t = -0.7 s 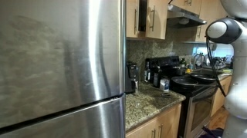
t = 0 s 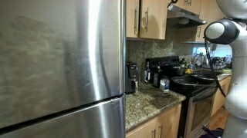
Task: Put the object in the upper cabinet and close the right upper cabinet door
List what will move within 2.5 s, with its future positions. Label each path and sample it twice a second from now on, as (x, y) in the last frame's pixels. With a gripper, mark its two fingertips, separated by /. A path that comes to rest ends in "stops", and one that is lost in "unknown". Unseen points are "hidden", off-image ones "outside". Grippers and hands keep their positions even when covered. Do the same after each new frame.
gripper: (167, 7)/(158, 0) (166, 15)/(156, 9) (163, 24)/(152, 21) (159, 27)/(148, 24) (164, 31)/(154, 30) (163, 34)/(153, 33)

